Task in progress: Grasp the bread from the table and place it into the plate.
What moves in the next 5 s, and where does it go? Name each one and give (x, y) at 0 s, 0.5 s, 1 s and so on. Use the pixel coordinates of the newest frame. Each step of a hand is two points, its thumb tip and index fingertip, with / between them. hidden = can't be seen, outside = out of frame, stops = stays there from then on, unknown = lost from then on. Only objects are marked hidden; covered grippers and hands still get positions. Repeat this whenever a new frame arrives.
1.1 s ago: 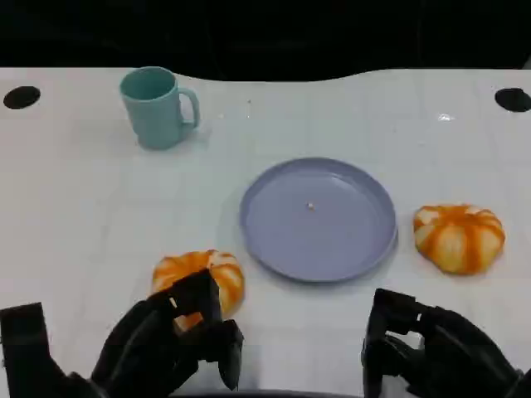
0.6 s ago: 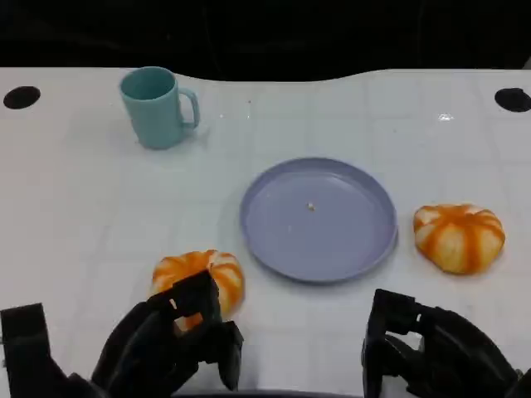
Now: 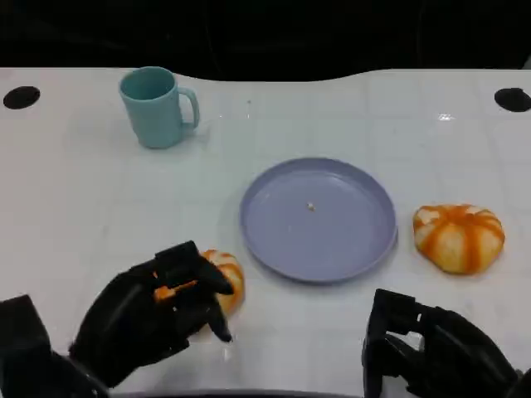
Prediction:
round striped bread: (197, 291) (197, 291) (197, 291) (198, 288) (205, 277) (206, 263) (219, 226) (256, 210) (293, 194) (312, 214) (317, 235)
left robot hand: (229, 340)/(232, 291) (217, 328)/(240, 235) (204, 328)/(236, 224) (209, 332)/(231, 248) (214, 315)/(231, 250) (215, 301)/(229, 242) (224, 267)/(235, 208) (252, 250)/(271, 194) (281, 232)/(307, 181) (291, 231)/(320, 173) (295, 229)/(324, 162)
right robot hand: (373, 396)/(365, 362) (373, 396)/(365, 362) (373, 396)/(365, 362) (373, 396)/(365, 364) (374, 396)/(365, 364) (374, 396)/(366, 367) (374, 396)/(366, 368) (374, 396)/(365, 369) (373, 396)/(364, 370) (369, 396)/(360, 372) (366, 396)/(357, 373)

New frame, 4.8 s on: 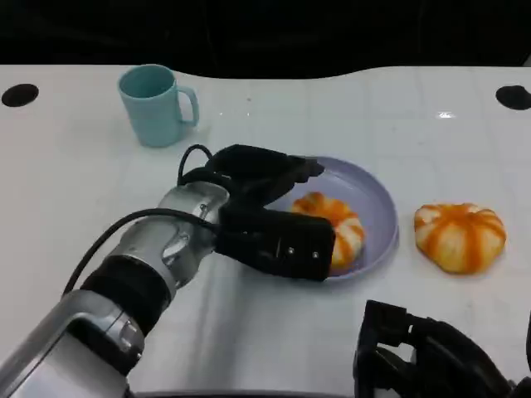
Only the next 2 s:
round striped bread: (320, 231) (313, 240) stops
left robot hand: (294, 232)/(324, 168) (298, 223)/(325, 153) (303, 227)/(319, 192) (280, 297)/(287, 256) (256, 367)/(254, 320)
right robot hand: (366, 396)/(357, 373) (366, 396)/(357, 372) (369, 396)/(361, 369) (372, 396)/(364, 369) (375, 396)/(367, 368)

